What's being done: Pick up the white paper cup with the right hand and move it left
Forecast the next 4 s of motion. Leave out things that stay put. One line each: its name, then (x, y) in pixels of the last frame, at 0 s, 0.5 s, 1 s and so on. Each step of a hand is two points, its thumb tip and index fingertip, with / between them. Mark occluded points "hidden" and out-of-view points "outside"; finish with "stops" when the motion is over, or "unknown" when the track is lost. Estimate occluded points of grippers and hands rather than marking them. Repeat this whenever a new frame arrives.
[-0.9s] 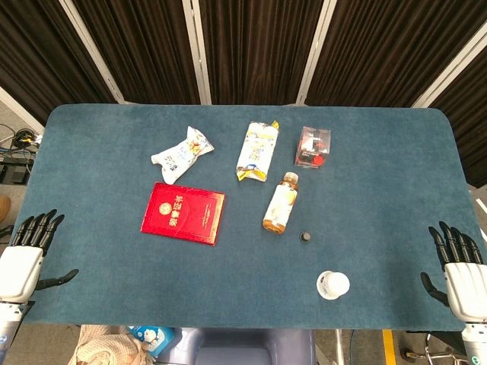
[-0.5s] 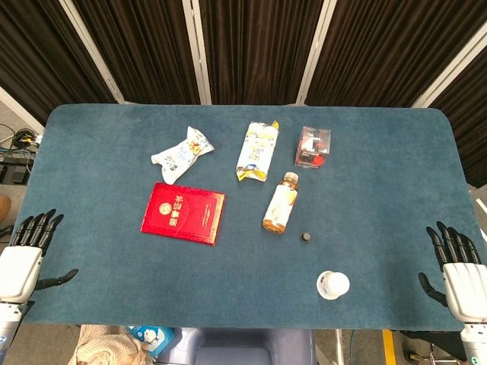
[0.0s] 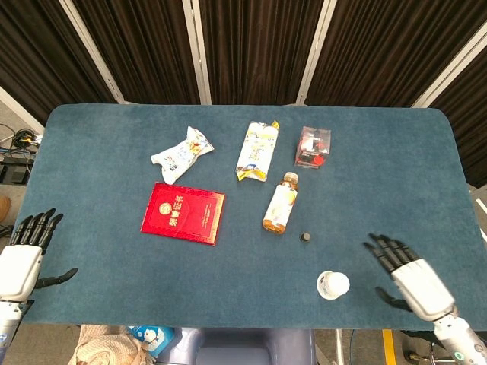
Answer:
white paper cup: (333, 285) (333, 285) (333, 285) (336, 287) (338, 283) (325, 254) (314, 242) (309, 238) (307, 236)
right robot hand: (377, 288)/(364, 243) (351, 309)/(327, 268) (344, 312)/(321, 275) (344, 305)/(328, 280) (340, 295)/(330, 276) (328, 266)/(319, 247) (315, 252)/(307, 235) (310, 250)/(303, 226) (334, 251)/(319, 213)

